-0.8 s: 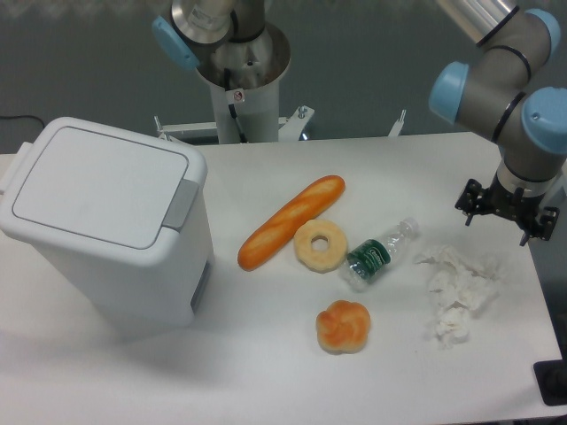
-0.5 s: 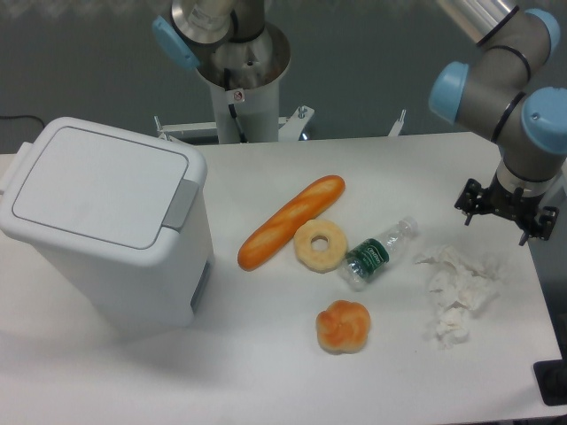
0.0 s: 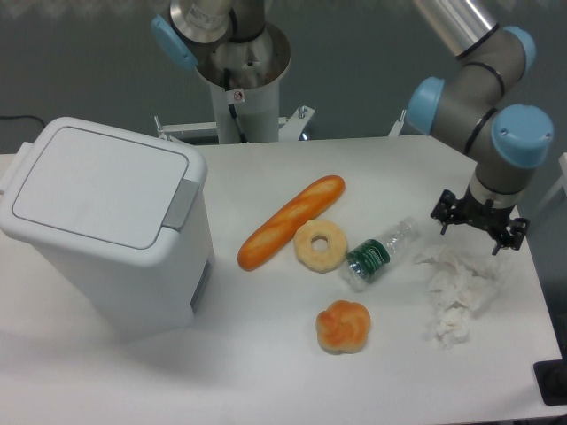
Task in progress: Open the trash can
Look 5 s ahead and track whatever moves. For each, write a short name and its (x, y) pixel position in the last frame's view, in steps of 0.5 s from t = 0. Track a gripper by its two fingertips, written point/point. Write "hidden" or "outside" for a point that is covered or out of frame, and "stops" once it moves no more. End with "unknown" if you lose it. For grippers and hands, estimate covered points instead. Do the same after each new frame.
white trash can lid: (100, 186) (100, 186) (100, 186) (100, 186) (100, 186) (100, 186) (100, 186) (95, 180) (53, 146) (33, 130) (33, 130)
gripper: (498, 251)/(450, 232) (474, 259)/(420, 246) (413, 255)/(378, 251) (333, 233)/(333, 233) (282, 221)/(282, 221) (200, 207)/(200, 207) (180, 201)/(180, 201) (183, 205)/(183, 205) (183, 204)/(183, 204) (207, 207)/(176, 199) (336, 230)/(277, 229)

